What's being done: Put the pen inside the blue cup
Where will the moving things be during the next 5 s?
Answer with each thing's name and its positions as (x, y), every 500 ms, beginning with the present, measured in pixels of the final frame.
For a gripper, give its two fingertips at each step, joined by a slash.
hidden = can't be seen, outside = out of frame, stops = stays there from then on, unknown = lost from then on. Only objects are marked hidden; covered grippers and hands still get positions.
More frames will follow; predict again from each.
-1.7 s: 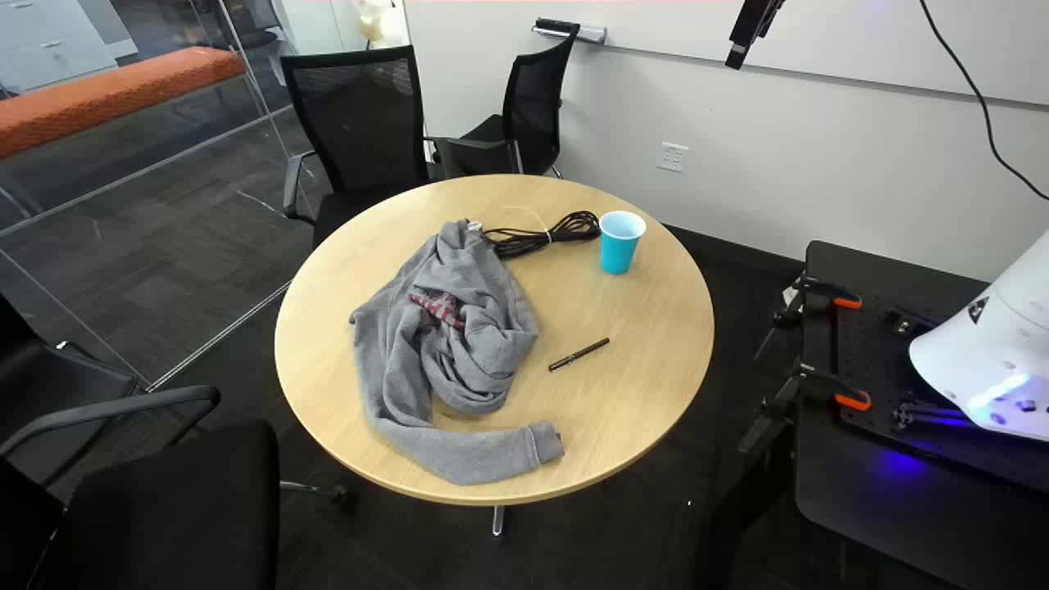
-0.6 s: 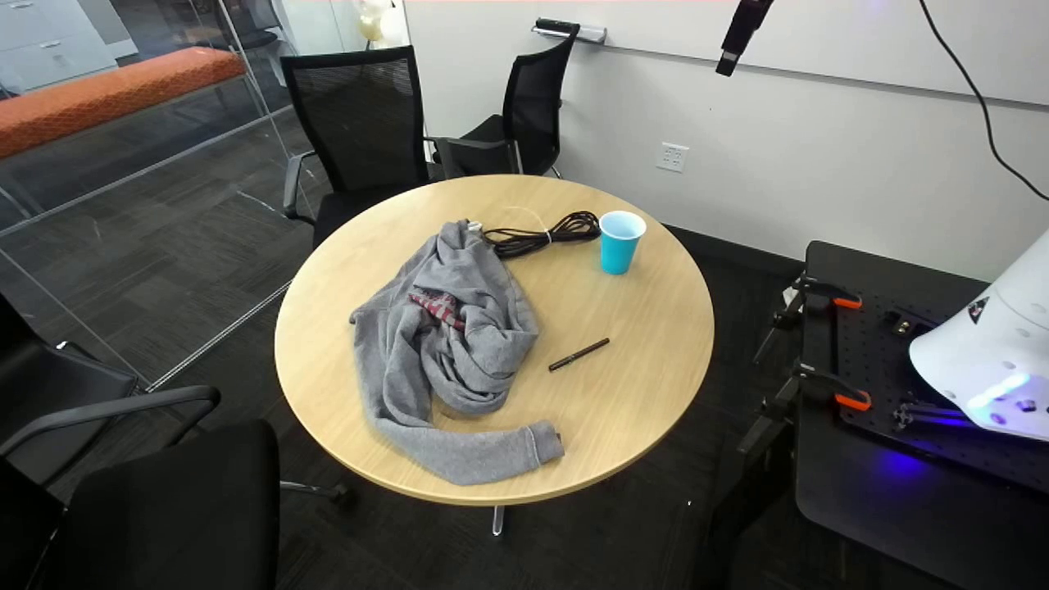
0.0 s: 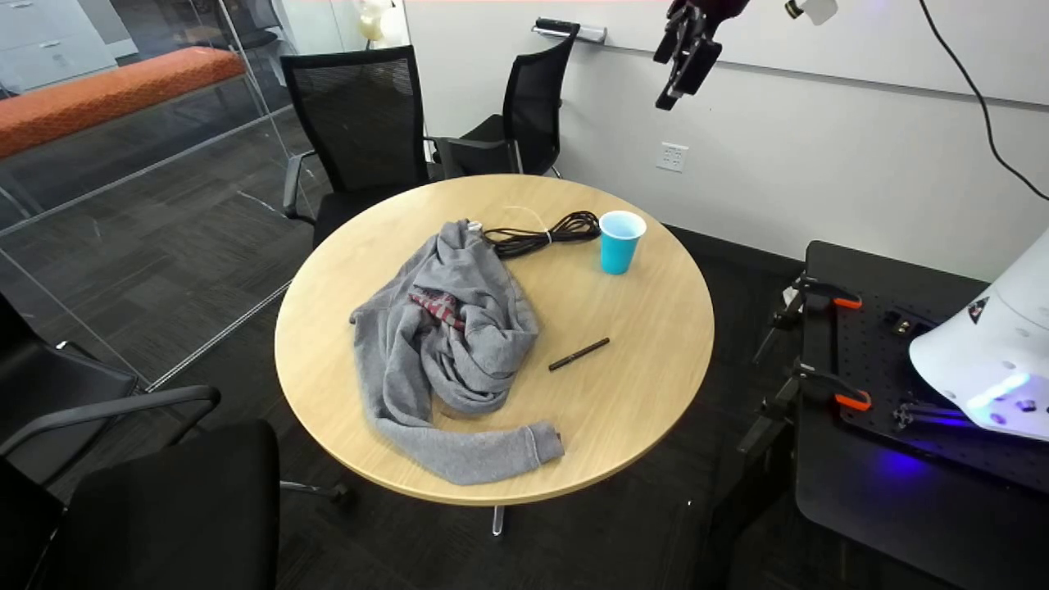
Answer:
gripper: (660, 58)/(663, 102) (593, 124)/(616, 169) (570, 186)/(603, 224) (568, 197)/(601, 235) (572, 217)/(606, 254) (570, 263)/(604, 298) (567, 299)/(600, 331) (560, 318)/(591, 348) (560, 333)/(590, 362) (561, 344)/(582, 365) (562, 348)/(570, 357)

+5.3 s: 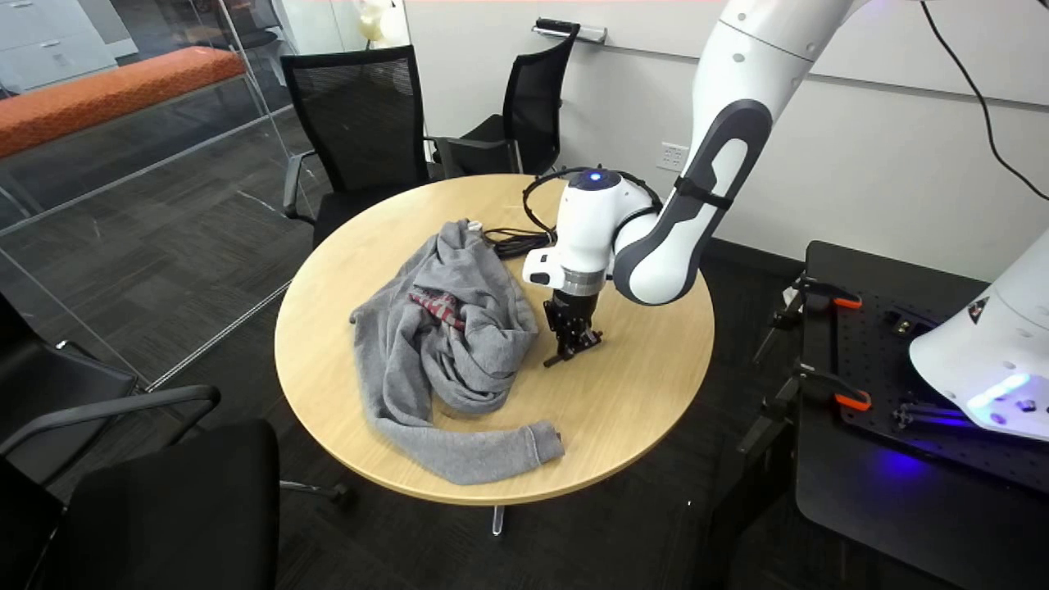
black pen: (572, 349) (558, 344) (557, 297) (570, 254) (575, 242) (576, 213) (582, 187) (588, 179) hidden hidden hidden
gripper: (562, 351)/(567, 356) (546, 349)/(550, 353) (542, 300)/(545, 305) (558, 249)/(559, 254) (563, 246)/(563, 251) (561, 208)/(560, 213) (571, 176)/(568, 181) (589, 164)/(584, 169) (602, 157)/(596, 161) (613, 149)/(607, 152) (627, 154)/(620, 156)

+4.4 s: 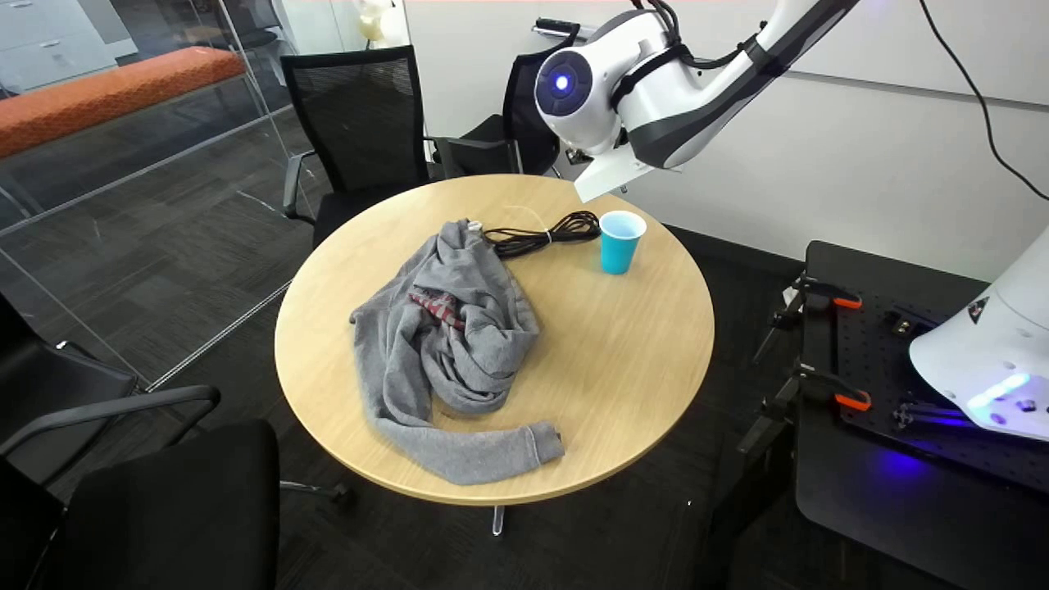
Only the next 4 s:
gripper: (611, 150)/(605, 153) (625, 153)/(618, 154) (629, 154)/(623, 156) (627, 163)/(621, 164) (626, 178)/(620, 178) (623, 191)/(617, 192) (618, 201)/(612, 201) (623, 201)/(599, 202) (629, 198)/(589, 196)

